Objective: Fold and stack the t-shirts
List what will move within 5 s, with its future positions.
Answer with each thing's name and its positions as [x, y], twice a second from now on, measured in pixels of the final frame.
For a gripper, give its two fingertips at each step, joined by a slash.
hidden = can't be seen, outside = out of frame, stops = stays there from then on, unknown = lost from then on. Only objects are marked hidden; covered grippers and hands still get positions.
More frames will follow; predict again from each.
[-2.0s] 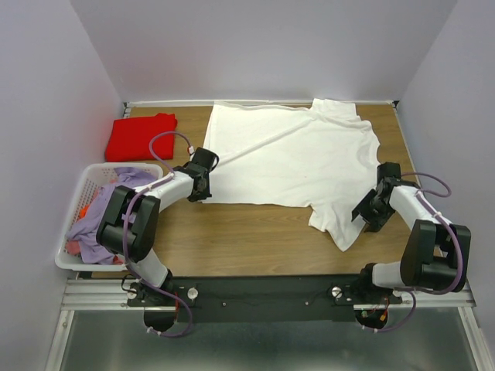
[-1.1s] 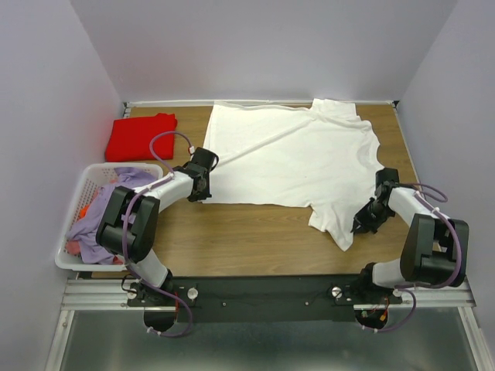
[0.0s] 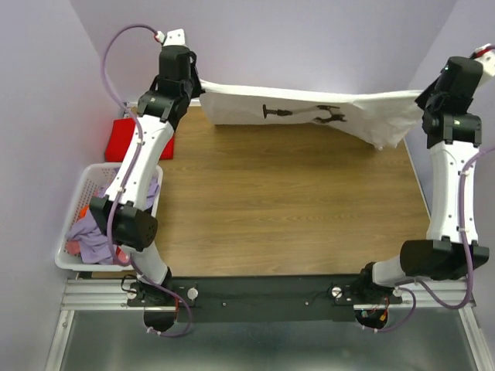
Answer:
white t-shirt with black print: [316, 112] [306, 140] [296, 167] [287, 189] [286, 186] [286, 186] [287, 190] [287, 193] stops
robot's left gripper: [193, 82]/[193, 82] [139, 51]/[139, 51] [183, 78]/[183, 78] [201, 127]/[201, 127] [201, 123]/[201, 123] [197, 118]/[197, 118] [196, 131]/[196, 131] [194, 154]/[194, 154] [192, 146]/[192, 146] [193, 159]/[193, 159] [187, 155]/[200, 151]
robot's right gripper: [432, 95]/[432, 95] outside [441, 76]/[441, 76] [365, 135]/[365, 135] [362, 127]/[362, 127] [364, 122]/[364, 122] [362, 140]/[362, 140] [359, 169]/[359, 169] [359, 168]/[359, 168] [358, 174]/[358, 174] [359, 148]/[369, 156]

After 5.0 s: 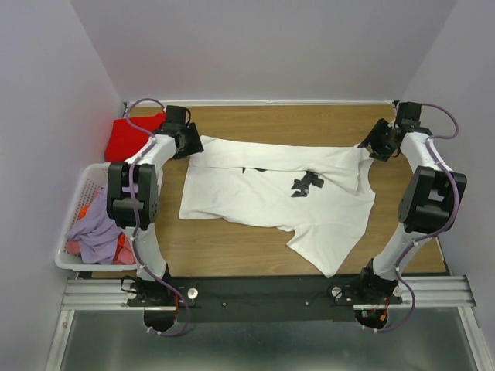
robot's left gripper: [187, 155]/[200, 151] [196, 132]/[198, 131] [200, 140]/[200, 140] [199, 141]/[199, 141] [198, 142]/[206, 139] [201, 129]/[208, 126] [204, 134]/[210, 132] [208, 136]/[209, 136] [198, 128]/[198, 128] [197, 131]/[197, 131] [189, 120]/[203, 115]
robot's right gripper: [359, 148]/[369, 156] [354, 149]/[361, 158] [352, 147]/[357, 154] [363, 154]/[363, 154] [365, 155]/[365, 155] [365, 153]/[365, 153] [365, 153]/[365, 153] [365, 153]/[365, 153] [366, 153]/[366, 153] [366, 150]/[366, 151] [369, 139]/[374, 146]

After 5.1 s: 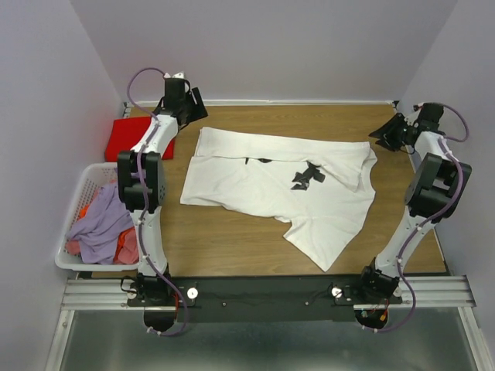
robot's left gripper: [191, 118]/[206, 113] [210, 142]/[221, 140] [204, 155]/[217, 153] [209, 168]/[223, 167] stops
robot's right gripper: [369, 136]/[375, 142] [337, 158]/[343, 163] [321, 169]/[333, 172] [332, 169]/[345, 168] [324, 172]/[339, 169] [332, 167]/[347, 163] [341, 147]/[355, 143] [342, 152]/[357, 148] [339, 162]/[353, 160] [342, 171]/[344, 171] [342, 173]/[344, 173]

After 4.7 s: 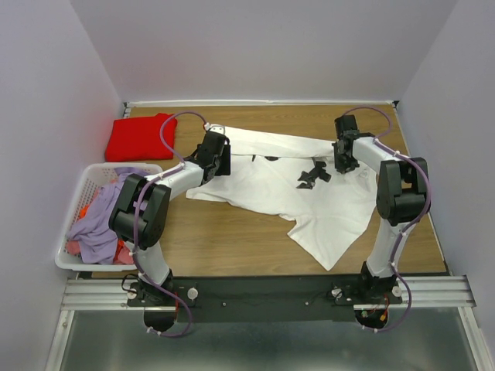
robot's right gripper: [342, 172]/[344, 172] [343, 173]/[343, 173] [347, 166]/[347, 166] [355, 139]/[358, 139] [336, 149]/[343, 149] [327, 159]/[333, 159] [330, 156]/[330, 156] [333, 159]/[333, 159] [326, 171]/[326, 171] [338, 161]/[347, 164] [367, 148]/[372, 154]

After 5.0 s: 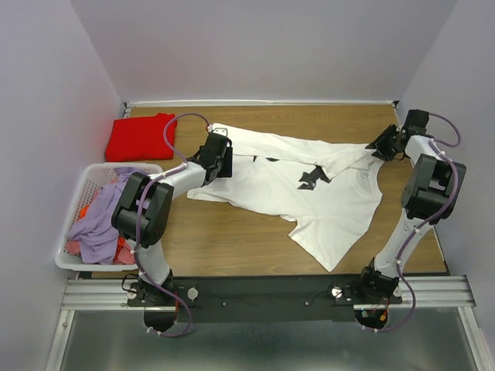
robot's right gripper: [367, 148]/[372, 154] [362, 151]/[364, 153] [363, 154]/[363, 154] [358, 179]/[358, 179] [354, 190]/[354, 191] [334, 171]/[338, 173] [323, 173]/[329, 174] [325, 174]/[330, 174] [326, 175]/[329, 175] [328, 176]/[328, 176] [319, 171]/[319, 171]

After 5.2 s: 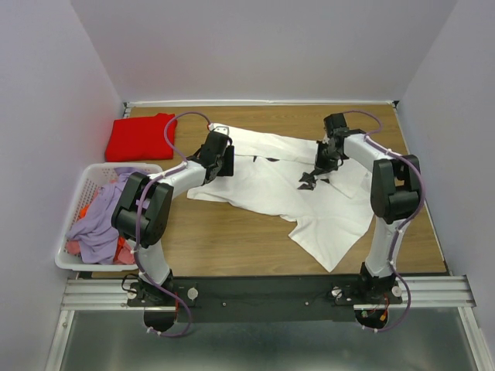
white t-shirt with black print: [293, 189] [293, 189] [293, 189] [294, 188] [299, 185] stops
robot's left gripper: [214, 168]/[229, 169] [214, 160]/[230, 160] [209, 127]/[221, 125] [221, 143]/[223, 143] [219, 144]/[221, 143] [215, 138]/[227, 134] [202, 149]/[217, 146] [189, 195]/[203, 192] [193, 199]/[205, 197] [195, 197]/[202, 196] [200, 194]/[200, 194]
robot's right gripper: [314, 174]/[314, 174] [314, 168]/[319, 170] [373, 150]/[377, 154] [364, 154]/[366, 156] [376, 149]/[377, 152] [375, 139]/[377, 143] [365, 142]/[370, 148] [336, 175]/[344, 179] [337, 181]/[346, 184] [347, 190]/[357, 194] [369, 205]/[380, 213]

